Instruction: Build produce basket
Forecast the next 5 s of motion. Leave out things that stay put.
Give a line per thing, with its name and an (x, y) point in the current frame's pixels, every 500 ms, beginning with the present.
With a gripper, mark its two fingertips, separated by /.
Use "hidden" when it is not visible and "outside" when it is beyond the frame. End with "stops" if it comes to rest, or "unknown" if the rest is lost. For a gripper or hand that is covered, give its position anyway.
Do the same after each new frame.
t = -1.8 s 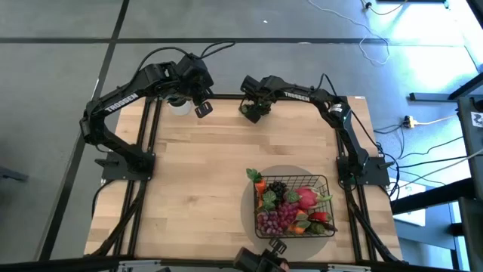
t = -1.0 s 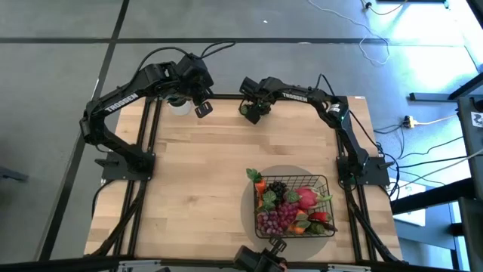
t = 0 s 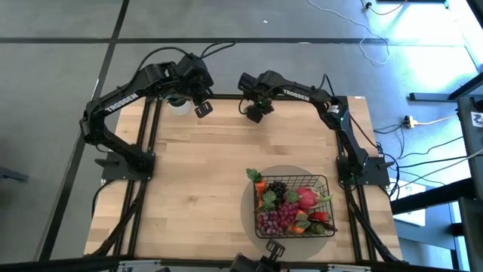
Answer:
black grape bunch: (253, 109) (257, 108) (263, 113) (286, 143) (303, 186) (300, 208) (289, 215) (295, 221) stops
robot's left gripper: (208, 92)/(209, 95) (208, 92)/(209, 95) (208, 92)/(210, 96) (213, 102)/(214, 106) (223, 134)/(223, 137) (229, 161)/(227, 165) (225, 172)/(223, 176) (225, 171)/(224, 176) (223, 172)/(222, 176) (211, 161)/(211, 161) (188, 151)/(188, 151)
robot's right gripper: (262, 107)/(262, 107) (265, 106)/(265, 106) (268, 104)/(268, 104) (297, 129)/(297, 129) (317, 185)/(317, 185) (300, 203)/(300, 203) (297, 207)/(297, 207) (297, 209)/(296, 205) (297, 207)/(297, 206) (303, 178)/(303, 178) (313, 159)/(313, 159)

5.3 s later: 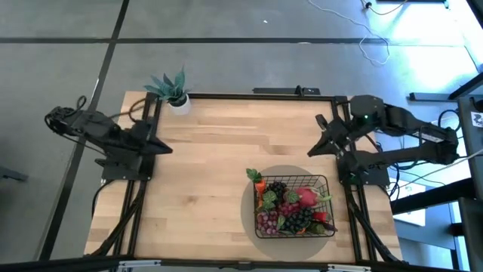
robot's left gripper: (175, 152)/(175, 152) (159, 148)/(159, 148) (158, 145)/(158, 145) (164, 147)/(164, 147) (179, 156)/(179, 156) (189, 166)/(189, 166) stops
robot's right gripper: (308, 156)/(308, 156) (313, 153)/(313, 153) (327, 150)/(327, 150) (331, 149)/(331, 149) (314, 153)/(314, 153) (304, 160)/(304, 160) stops

